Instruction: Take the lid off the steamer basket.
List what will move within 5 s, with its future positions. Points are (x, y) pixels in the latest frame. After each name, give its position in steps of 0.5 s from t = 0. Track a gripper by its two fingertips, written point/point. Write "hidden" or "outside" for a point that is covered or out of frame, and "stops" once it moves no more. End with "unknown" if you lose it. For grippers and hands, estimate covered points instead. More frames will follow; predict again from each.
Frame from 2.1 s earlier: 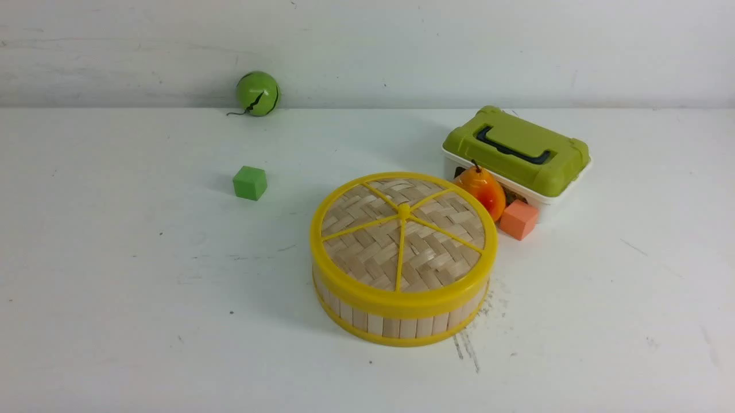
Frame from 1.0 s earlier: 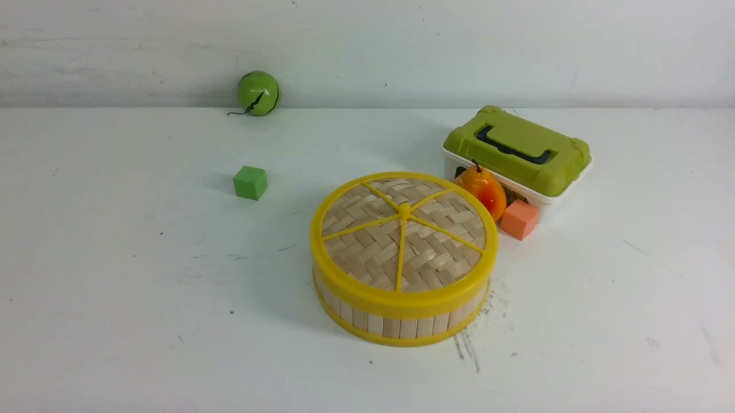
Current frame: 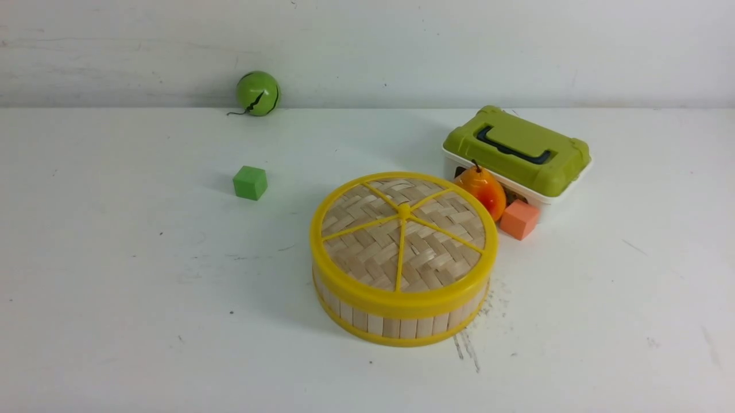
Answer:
woven bamboo steamer lid with yellow rim: (404, 239) (404, 239) (404, 239) (404, 239) (404, 239) (404, 239) (404, 239) (415, 169) (659, 202) (654, 239) (630, 276)
black robot gripper: outside outside outside (548, 141)/(537, 122) (509, 162)/(504, 145) (456, 190)/(459, 177) (403, 218)/(414, 209) (415, 145)/(428, 137) (667, 170)/(683, 161) (669, 188)/(684, 178) (653, 205)/(666, 194)

